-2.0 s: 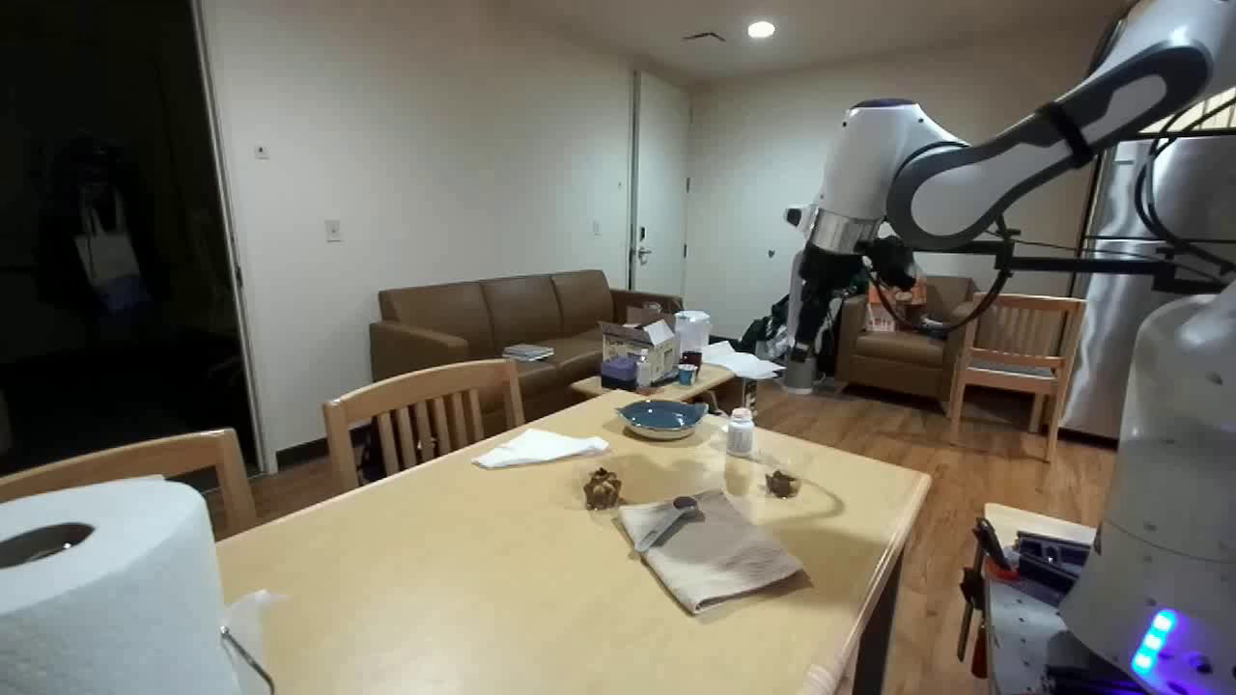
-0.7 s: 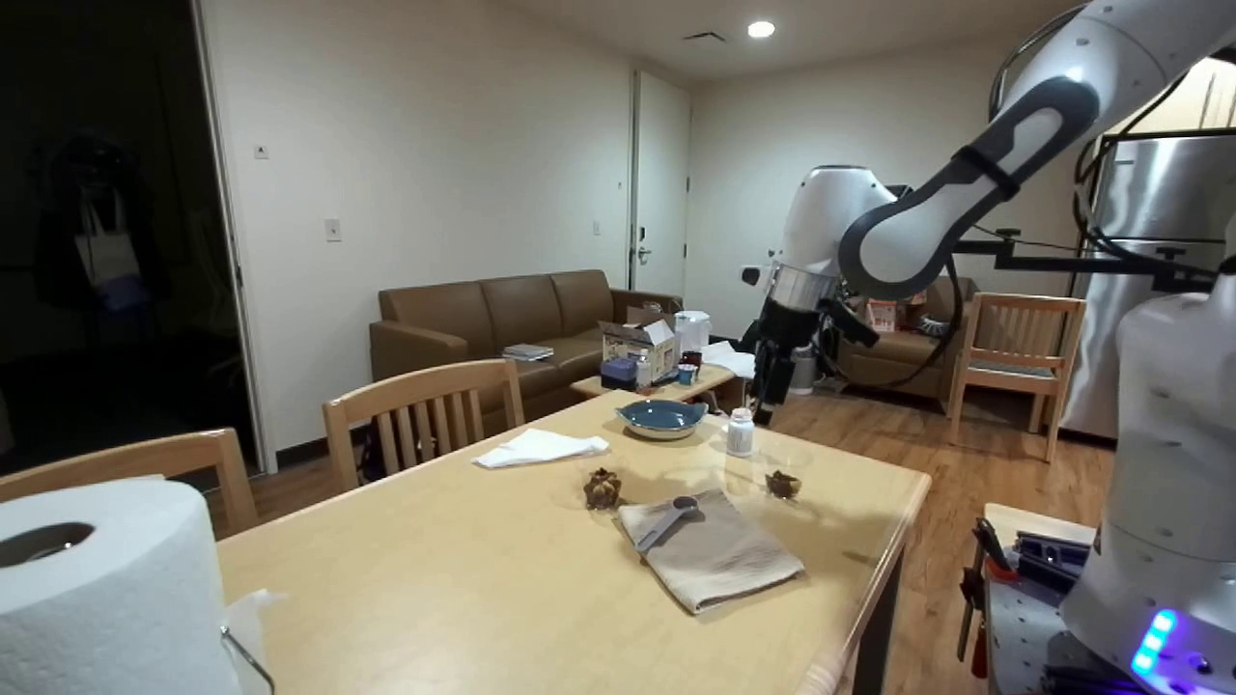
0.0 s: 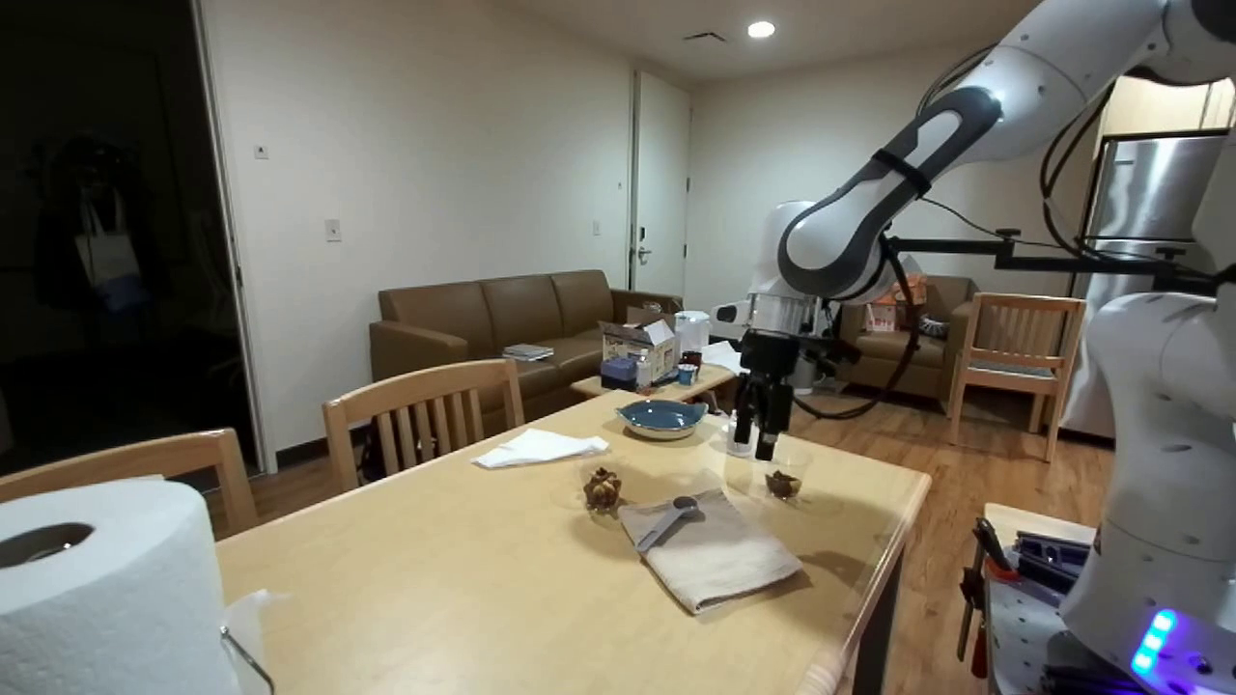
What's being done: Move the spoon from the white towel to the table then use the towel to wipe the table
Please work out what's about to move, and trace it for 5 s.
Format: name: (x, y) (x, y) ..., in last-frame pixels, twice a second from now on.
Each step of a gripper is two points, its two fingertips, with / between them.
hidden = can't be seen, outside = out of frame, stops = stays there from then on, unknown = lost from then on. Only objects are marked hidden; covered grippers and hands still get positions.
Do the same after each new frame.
gripper: (742, 444)/(762, 460) (732, 462)/(752, 472) (678, 474)/(683, 494) (688, 493)/(703, 511) (709, 500)/(740, 511) (709, 492)/(749, 507) (704, 486)/(749, 502) (672, 491)/(724, 508) (674, 520)/(726, 532) (673, 522)/(707, 529) (657, 505)/(713, 517)

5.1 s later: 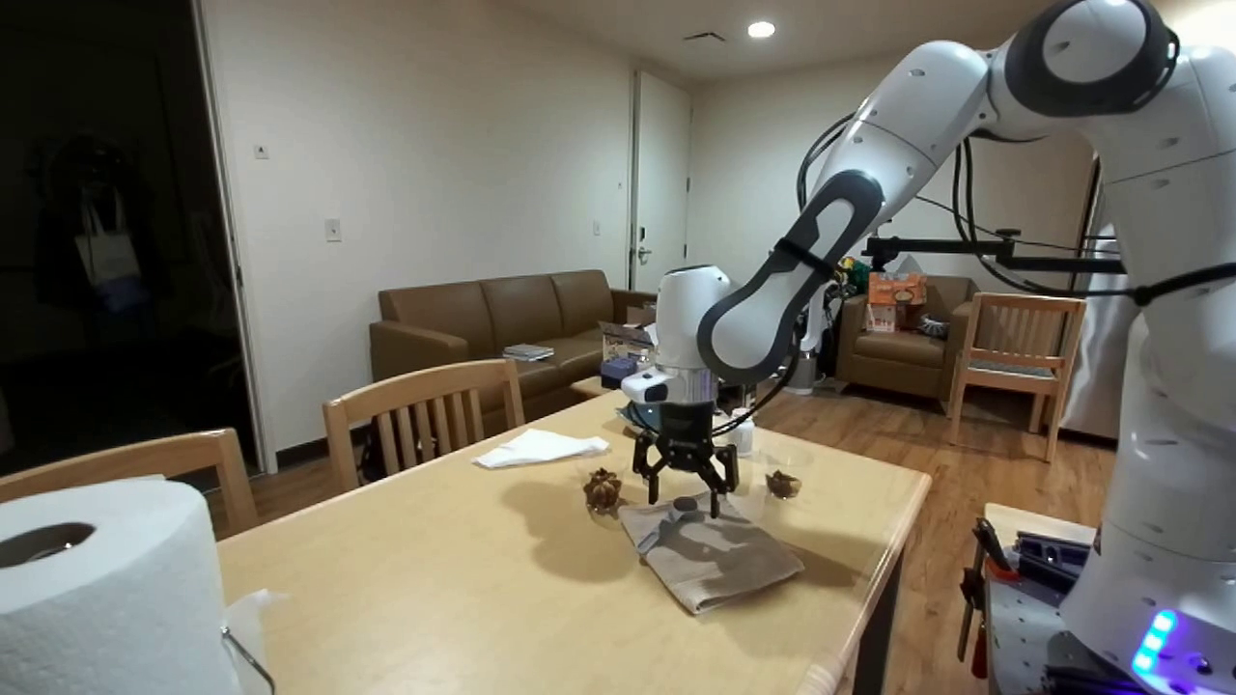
gray spoon: (666, 523) (666, 523) (666, 523) (672, 529) (665, 515) (631, 470) (612, 433) (621, 449) (623, 450) (618, 445) (611, 439)
gripper: (656, 503)/(712, 516) (662, 507)/(717, 519) (665, 523)/(711, 532) (673, 528)/(692, 532) (669, 516)/(682, 519) (638, 466)/(650, 471) (609, 436)/(620, 441) (626, 455)/(637, 458) (632, 463)/(644, 465) (605, 446)/(617, 449) (604, 445)/(616, 448)

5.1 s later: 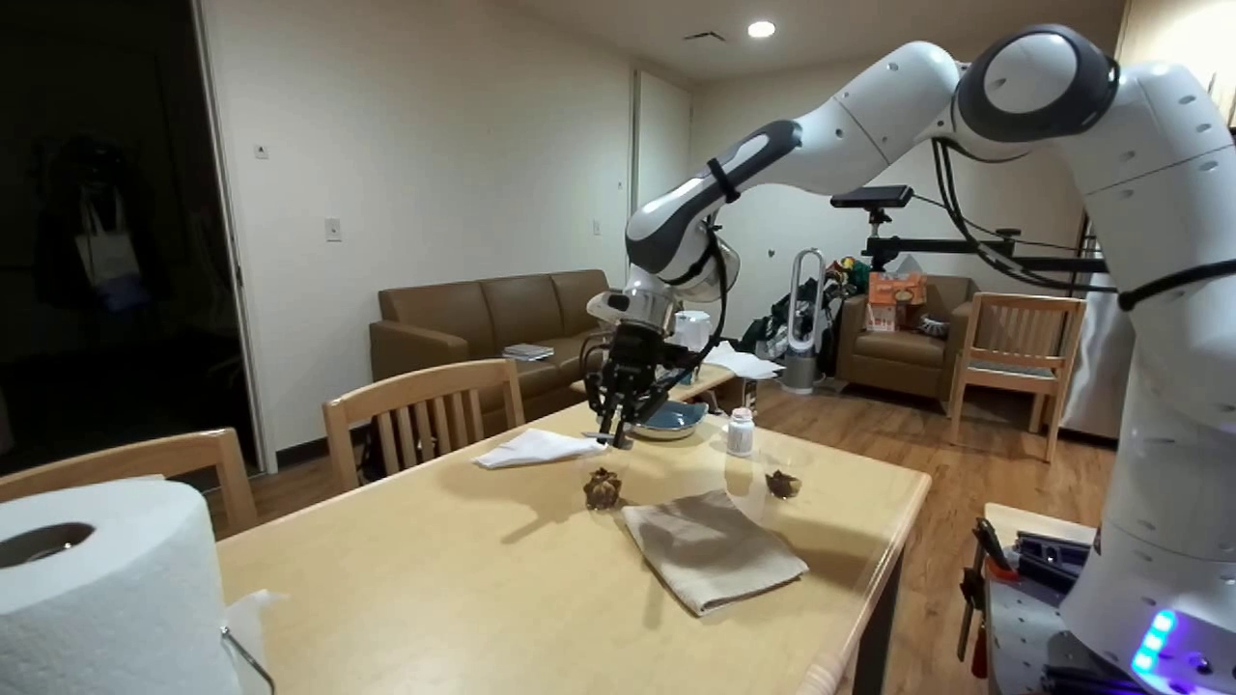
gray spoon: (610, 438) (612, 440) (613, 445) (614, 451) (618, 449) (621, 456) (628, 491) stops
gripper: (604, 446)/(616, 449) (603, 447)/(616, 450) (612, 457)/(624, 459) (609, 459)/(622, 461) (615, 454)/(628, 455) (619, 462)/(632, 462) (603, 458)/(641, 460) (593, 449)/(645, 453) (575, 437)/(624, 445) (575, 415)/(622, 428) (597, 441)/(644, 455)

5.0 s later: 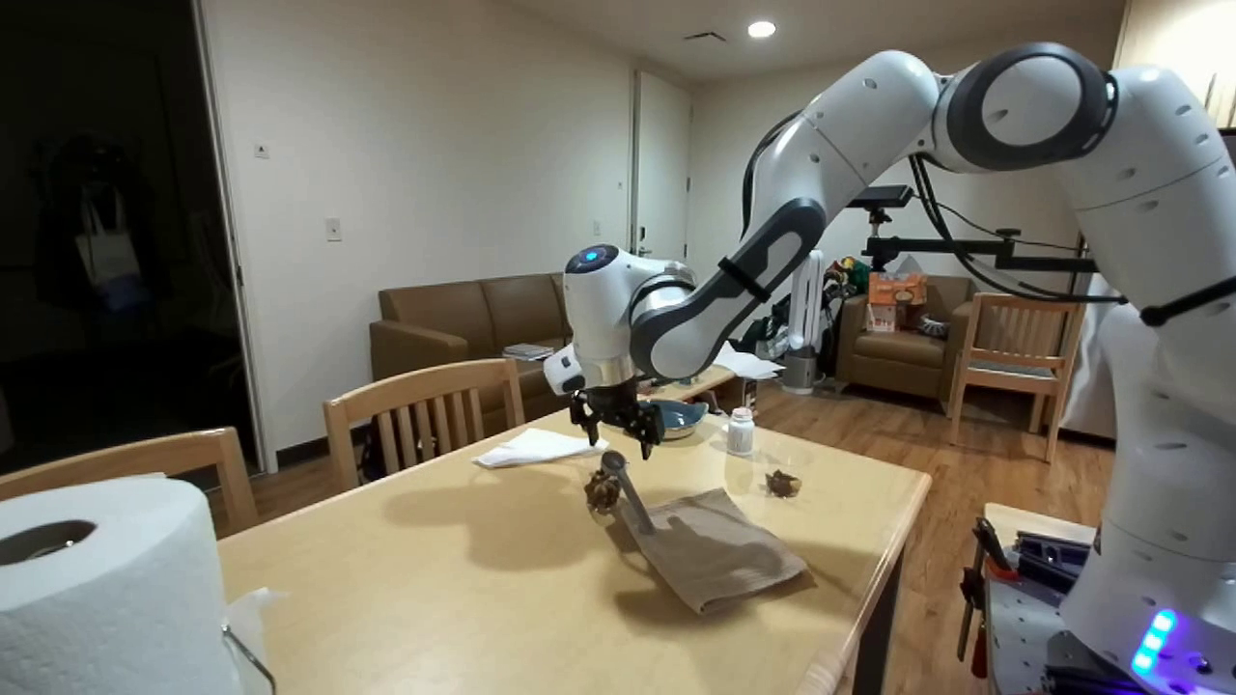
gripper: (597, 441)/(644, 455) (596, 450)/(644, 463) (564, 486)/(619, 494) (538, 588)/(603, 582) (537, 601)/(604, 588) (530, 577)/(599, 569) (605, 586)/(674, 583) (675, 579)/(743, 576) (673, 577)/(741, 575) (657, 572)/(704, 578) (665, 573)/(706, 582)

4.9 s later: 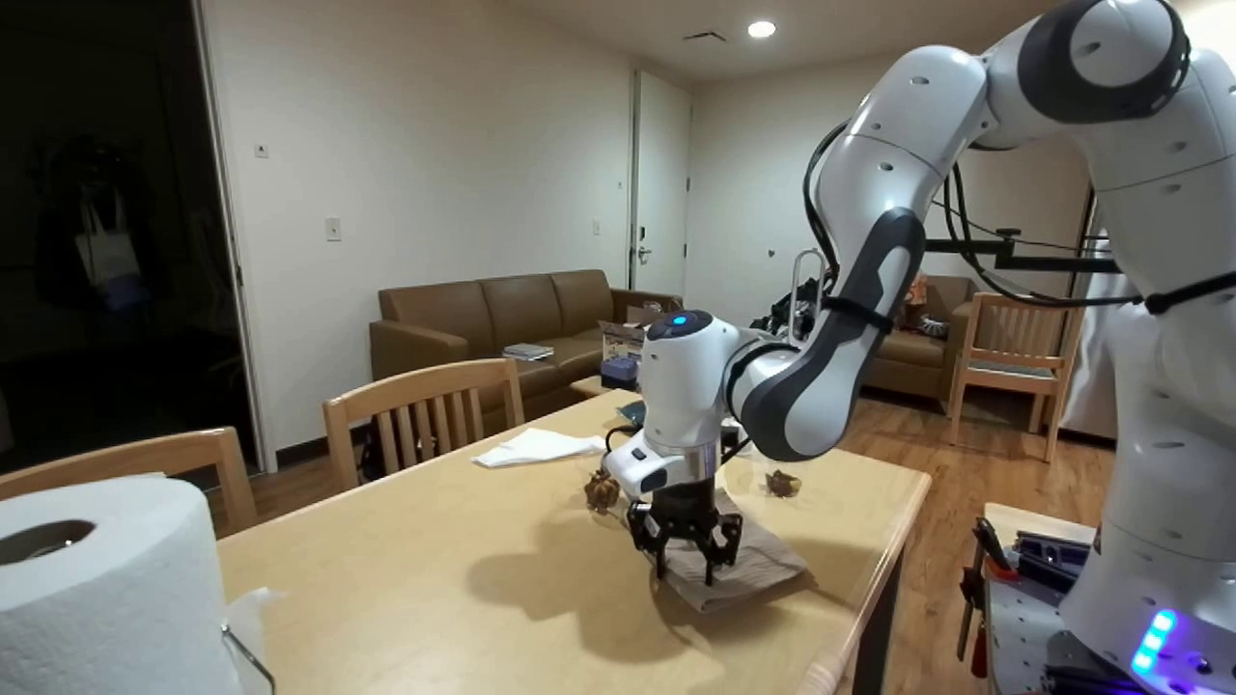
gray spoon: (626, 488) (625, 489) (614, 490) hidden hidden hidden (583, 492) (572, 489) (566, 485) (566, 485) hidden
off-white cloth towel: (715, 548) (707, 549) (684, 562) (646, 567) (608, 573) (570, 575) (535, 564) (510, 541) (504, 529) (506, 531) (543, 557)
gripper: (663, 573)/(707, 582) (674, 581)/(691, 584) (656, 597)/(667, 598) (613, 615)/(624, 614) (576, 629)/(588, 627) (562, 620)/(573, 618) (524, 604)/(534, 601) (502, 574)/(512, 572) (493, 559)/(503, 557) (497, 559)/(507, 557) (532, 584)/(543, 582)

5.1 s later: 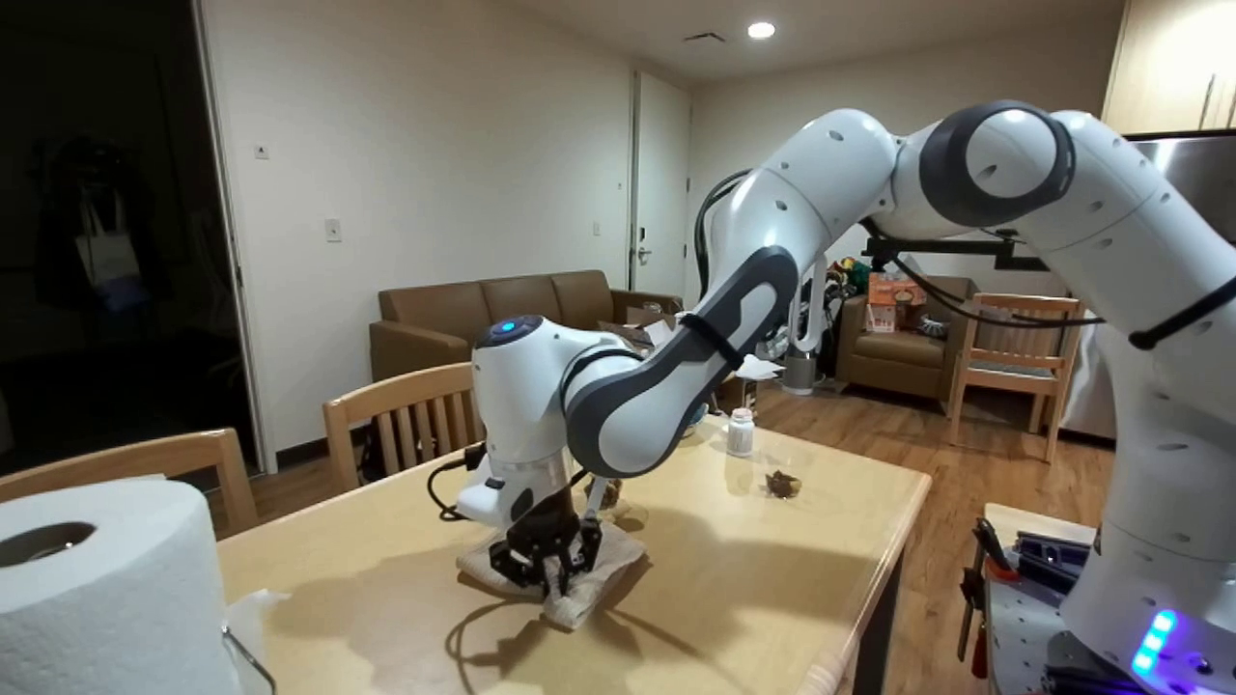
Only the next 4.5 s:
off-white cloth towel: (552, 564) (656, 612) (706, 634) (675, 618) (630, 592) (580, 560) (556, 543) (567, 547) (617, 562) (699, 582)
gripper: (550, 599)/(560, 596) (674, 665)/(685, 658) (742, 693)/(752, 684) (704, 676)/(715, 669) (619, 631)/(629, 627) (564, 592)/(575, 589) (540, 575)/(550, 574) (552, 575)/(562, 574) (619, 593)/(629, 591) (710, 620)/(721, 618)

